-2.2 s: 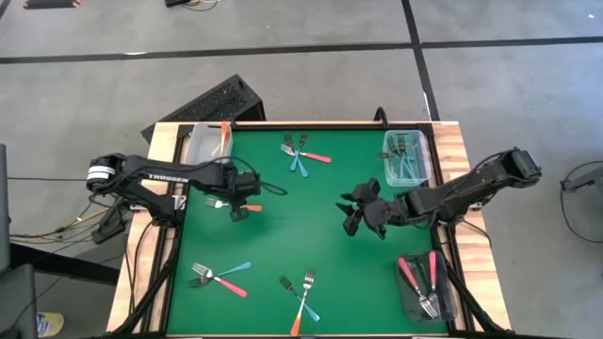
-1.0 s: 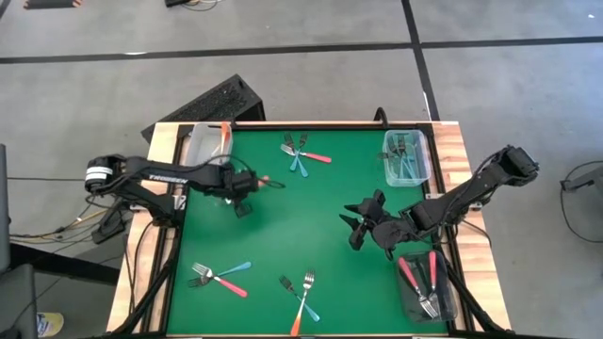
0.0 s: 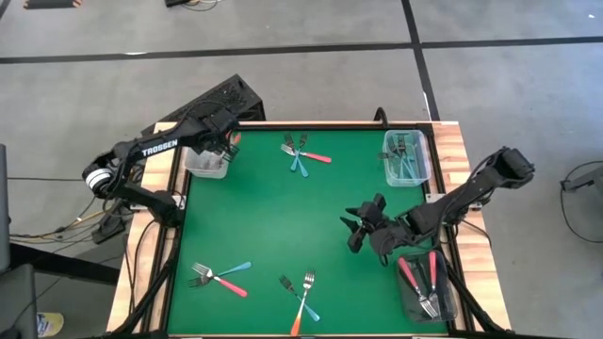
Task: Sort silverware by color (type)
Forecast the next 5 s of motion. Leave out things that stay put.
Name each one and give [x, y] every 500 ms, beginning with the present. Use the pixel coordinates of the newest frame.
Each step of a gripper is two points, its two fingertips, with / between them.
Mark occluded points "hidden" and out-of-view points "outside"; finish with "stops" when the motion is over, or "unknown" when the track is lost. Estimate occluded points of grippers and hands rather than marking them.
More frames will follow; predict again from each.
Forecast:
pink-handled fork: [306, 154] [306, 154] [306, 154] [306, 154] [308, 157] [318, 176] [333, 222] [334, 225] [334, 225] [336, 225] [345, 227]
robot's left gripper: [212, 139]/[217, 143] [260, 150]/[266, 157] [276, 176]/[280, 184] [274, 193]/[278, 202] [274, 191]/[278, 200] [271, 196]/[275, 205] [272, 198]/[276, 207] [281, 202]/[285, 211] stops
robot's right gripper: [340, 218]/[345, 210] [326, 190]/[331, 184] [319, 157]/[324, 152] [316, 162]/[322, 153] [324, 167]/[328, 161] [329, 188]/[330, 186] [362, 220]/[362, 220] [336, 218]/[340, 212] [330, 231]/[334, 223] [330, 227]/[332, 222] [336, 225]/[337, 223]

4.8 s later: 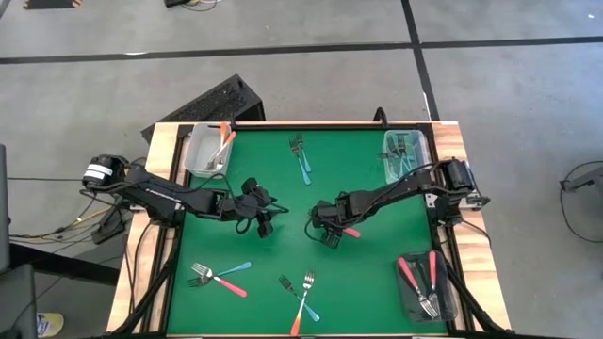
pink-handled fork: [336, 225] [363, 232] [411, 257] [416, 270] [420, 282] [425, 295] stops
robot's left gripper: [278, 200]/[281, 210] [278, 200]/[281, 209] [278, 197]/[283, 206] [279, 197]/[283, 206] [279, 197]/[283, 206] [279, 197]/[283, 206] [284, 213]/[286, 223] [276, 245]/[275, 257] stops
robot's right gripper: [332, 228]/[334, 223] [355, 231]/[356, 229] [402, 253]/[404, 251] [419, 271]/[423, 267] [416, 273]/[428, 265] [392, 265]/[402, 256] [346, 262]/[351, 250] [322, 259]/[324, 244] [307, 274]/[307, 259] [311, 272]/[314, 260] [308, 278]/[311, 266]

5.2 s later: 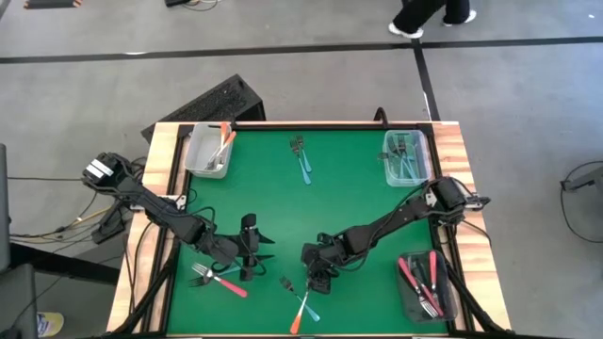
orange-handled fork: [303, 303] [302, 307] [300, 278] [297, 259] [294, 239] [291, 230] hidden hidden [224, 164] [219, 160] [213, 157]
blue-handled fork: [300, 299] [300, 299] [300, 299] [299, 293] [298, 288] stops
robot's left gripper: [275, 243]/[275, 255] [275, 241]/[275, 253] [277, 237]/[278, 249] [291, 234]/[292, 245] [302, 232]/[302, 241] [302, 237]/[302, 237] [280, 211]/[280, 211] [250, 171]/[250, 171] [238, 158]/[238, 158] [235, 156]/[235, 156] [221, 145]/[221, 145]
robot's right gripper: [309, 279]/[311, 266] [313, 278]/[314, 275] [316, 253]/[316, 252] [313, 225]/[314, 224] [310, 222]/[310, 221] [309, 222]/[310, 221] [309, 214]/[315, 207] [300, 238]/[306, 230] [299, 239]/[304, 231] stops

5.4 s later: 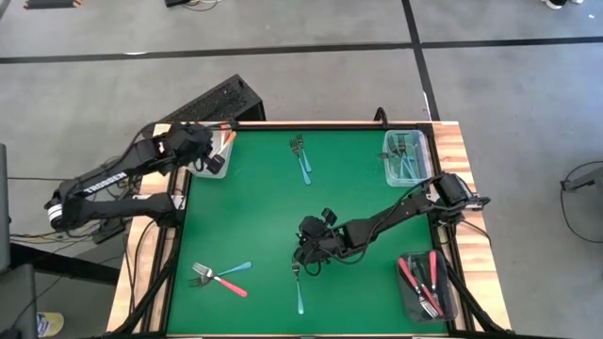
robot's left gripper: [211, 142]/[211, 142] [210, 144]/[210, 144] [207, 144]/[212, 146] [226, 147]/[231, 152] [246, 164]/[250, 170] [254, 177]/[258, 184] [261, 196]/[264, 203] [267, 208]/[269, 215] [278, 230]/[279, 238] [283, 239]/[284, 247] [283, 238]/[283, 246]
robot's right gripper: [296, 235]/[302, 227] [296, 236]/[302, 228] [296, 236]/[302, 228] [297, 241]/[302, 233] [292, 238]/[297, 230] [291, 239]/[295, 231] [292, 240]/[295, 234] [290, 246]/[294, 237] [298, 269]/[300, 261] [294, 260]/[298, 249] [293, 264]/[296, 254]

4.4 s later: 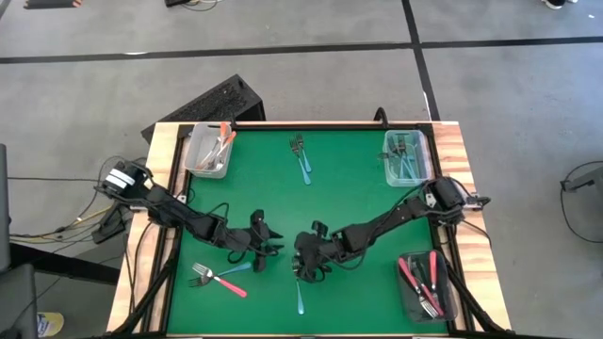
blue-handled fork: [298, 285] [298, 285] [303, 262] [308, 239] [311, 228] stops
robot's left gripper: [283, 238]/[284, 246] [283, 238]/[283, 246] [283, 238]/[283, 246] [291, 234]/[292, 242] [306, 229]/[305, 239] [307, 226]/[307, 236] [307, 237]/[307, 238] [306, 235]/[306, 235] [307, 233]/[307, 233] [307, 229]/[307, 229] [307, 228]/[307, 228]
robot's right gripper: [295, 260]/[298, 250] [293, 265]/[296, 254] [294, 261]/[294, 260] [302, 229]/[302, 229] [312, 213]/[312, 213] [307, 216]/[308, 215] [306, 219]/[306, 218] [312, 222]/[317, 214] [327, 231]/[336, 218] [314, 235]/[321, 223] [308, 230]/[315, 217]

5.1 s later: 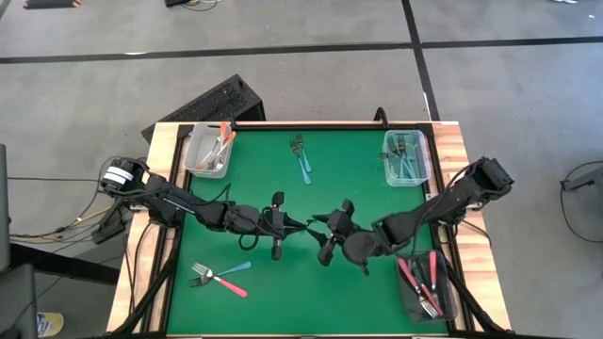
blue-handled fork: [307, 228] [307, 228] [315, 225] [328, 223] hidden [399, 172] [404, 153] [398, 160] stops
robot's left gripper: [307, 228]/[307, 228] [307, 230]/[307, 230] [308, 230]/[308, 230] [306, 227]/[306, 229] [301, 223]/[302, 225] [301, 223]/[302, 225] [298, 224]/[298, 226] [296, 221]/[296, 223] [292, 217]/[293, 219] [259, 259]/[259, 261] [235, 272]/[235, 275]
robot's right gripper: [307, 229]/[314, 217] [304, 223]/[306, 220] [305, 222]/[305, 222] [325, 219]/[325, 218] [356, 210]/[356, 209] [377, 173]/[378, 173] [396, 146]/[397, 146] [397, 153]/[400, 151] [387, 158]/[399, 151] [345, 196]/[355, 186] [330, 226]/[338, 213]

